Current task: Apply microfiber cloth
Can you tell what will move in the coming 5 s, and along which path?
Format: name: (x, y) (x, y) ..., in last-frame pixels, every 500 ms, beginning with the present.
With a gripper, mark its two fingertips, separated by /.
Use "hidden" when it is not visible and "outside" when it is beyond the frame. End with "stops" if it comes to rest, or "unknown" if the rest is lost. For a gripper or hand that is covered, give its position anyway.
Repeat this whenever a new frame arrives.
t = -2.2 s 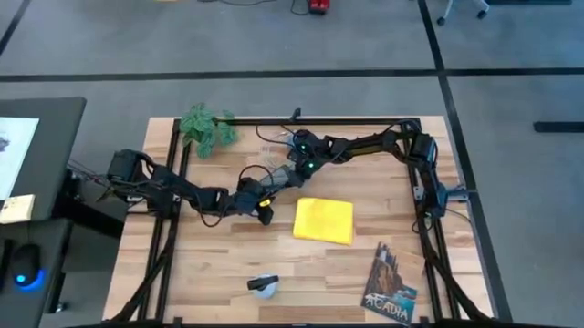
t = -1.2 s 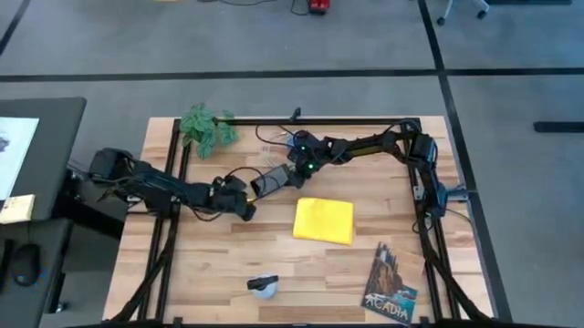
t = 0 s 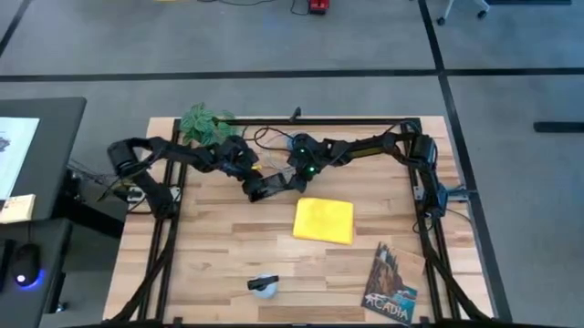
left gripper: (266, 184)/(255, 192) (261, 187)/(252, 195) (256, 189)/(249, 198) (258, 191)/(252, 200) (257, 192)/(251, 201) (260, 196)/(252, 205) (267, 198)/(259, 207) (268, 197)/(260, 207) (270, 196)/(263, 207) (275, 194)/(270, 207) (280, 191)/(276, 205)

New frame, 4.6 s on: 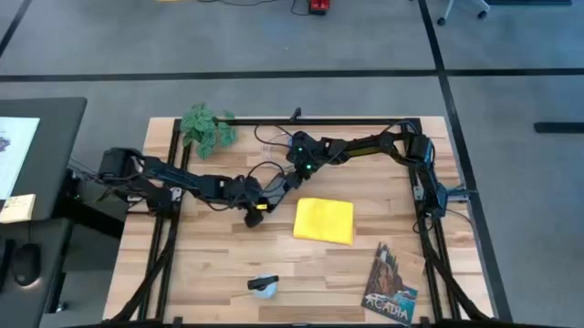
black smartphone: (273, 191) (275, 186) (273, 180) (294, 178) (297, 179) (297, 177) (298, 175) (298, 174) (296, 175) (285, 173) (280, 174)
left gripper: (276, 194)/(272, 207) (281, 190)/(276, 204) (281, 186)/(277, 200) (270, 168)/(275, 179) (289, 174)/(289, 187) (291, 175)/(297, 191) (295, 179)/(299, 188) (297, 183)/(300, 188) (294, 184)/(297, 189) (285, 182)/(288, 185) (280, 184)/(283, 188)
right gripper: (281, 179)/(286, 184) (280, 173)/(285, 179) (276, 169)/(279, 176) (299, 170)/(298, 177) (302, 173)/(301, 179) (302, 170)/(301, 177) (304, 169)/(302, 174) (305, 167)/(304, 174) (312, 169)/(313, 181) (325, 198)/(325, 218) (301, 234)/(292, 253)

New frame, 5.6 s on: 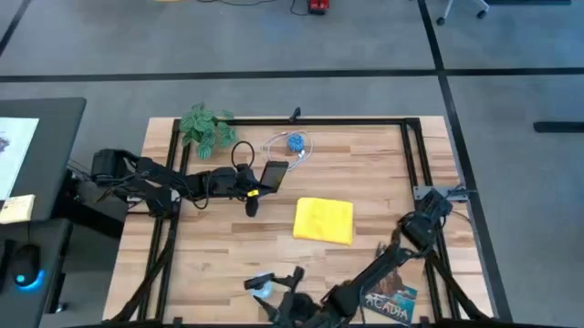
black smartphone: (274, 176) (275, 178) (275, 181) (275, 183) stops
spray bottle with black nozzle: (261, 285) (260, 285) (269, 295) (287, 285) (302, 276) (304, 273) (306, 268) (305, 264) stops
left gripper: (274, 186)/(277, 190) (275, 188)/(278, 192) (274, 191)/(277, 196) (275, 193)/(278, 198) stops
right gripper: (271, 278)/(253, 296) (255, 266)/(243, 284) (274, 282)/(259, 298) (285, 272)/(277, 293) (294, 265)/(293, 290) (288, 270)/(299, 293) (293, 256)/(306, 283) (300, 252)/(310, 282) (302, 247)/(305, 274) (301, 249)/(301, 271) (306, 251)/(305, 265)

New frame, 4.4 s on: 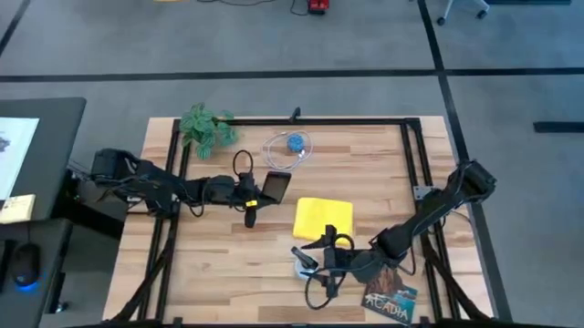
black smartphone: (276, 188) (276, 188) (275, 183) (276, 188) (276, 189) (277, 190) (278, 191) (283, 196) (288, 200) (290, 201) (282, 207)
left gripper: (276, 199)/(279, 203) (276, 199)/(279, 203) (276, 194)/(280, 199) (278, 198)/(282, 202) (279, 198)/(282, 203) (279, 199)/(283, 204) (280, 200)/(284, 205) (285, 205)/(289, 209) (289, 209)/(294, 213) (292, 210)/(297, 214) (287, 215)/(291, 220)
right gripper: (300, 248)/(300, 272) (304, 252)/(304, 266) (312, 248)/(308, 261) (306, 255)/(300, 267) (302, 254)/(300, 272) (298, 253)/(299, 276) (295, 252)/(297, 279) (293, 249)/(293, 275) (291, 246)/(288, 272) (289, 243)/(285, 269) (290, 243)/(285, 269)

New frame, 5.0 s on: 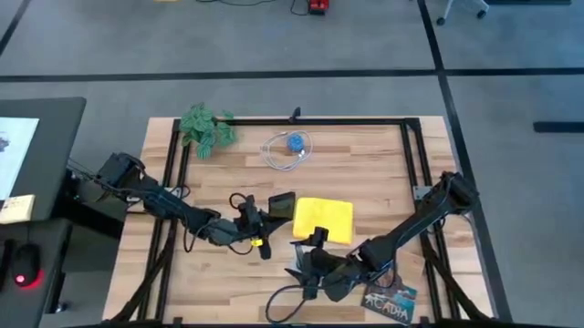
black smartphone: (282, 207) (282, 207) (281, 210) (282, 211) (282, 212) (282, 212) (284, 213) (284, 213) (285, 212) (297, 212) (324, 212)
spray bottle with black nozzle: (304, 261) (304, 261) (304, 261) (304, 261) (305, 261) (320, 252) (360, 225) (370, 214) (374, 207) stops
left gripper: (287, 215)/(291, 220) (287, 215)/(291, 220) (287, 218)/(290, 223) (287, 219)/(290, 224) (287, 220)/(290, 224) (287, 220)/(290, 224) (287, 221)/(290, 226) (287, 221)/(290, 226) (287, 220)/(290, 225) (296, 219)/(299, 224) (318, 218)/(322, 223)
right gripper: (290, 243)/(285, 269) (289, 244)/(284, 270) (289, 244)/(285, 268) (291, 246)/(285, 266) (293, 247)/(286, 265) (308, 239)/(303, 255) (355, 206)/(347, 224) (369, 190)/(360, 203) (376, 191)/(371, 200) (380, 195)/(377, 204) (381, 196)/(376, 209)

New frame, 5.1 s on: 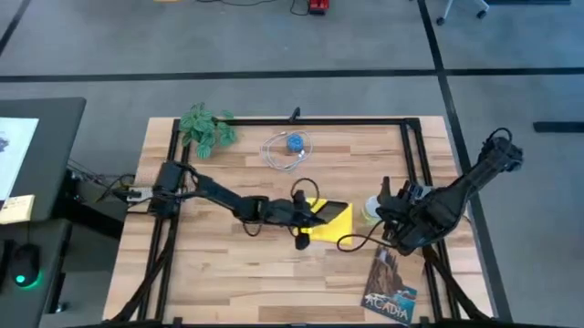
black smartphone: (329, 212) (326, 215) (315, 212) (304, 206) (301, 211) (301, 218) (300, 225) stops
yellow microfiber cloth: (323, 220) (323, 220) (319, 220) (301, 231) (298, 233) (300, 233) stops
left gripper: (323, 218)/(327, 223) (318, 219)/(321, 224) (310, 218)/(313, 223) (302, 213)/(305, 218) (298, 217)/(302, 222) (296, 223)/(299, 228) (294, 228)/(297, 233) stops
right gripper: (381, 196)/(376, 210) (388, 206)/(378, 217) (344, 221)/(334, 228) (315, 229)/(308, 232) (313, 231)/(307, 234) (315, 232)/(309, 235) (318, 231)/(311, 237) (324, 221)/(313, 234) (323, 214)/(318, 227) (314, 215)/(314, 228) (311, 218)/(311, 230)

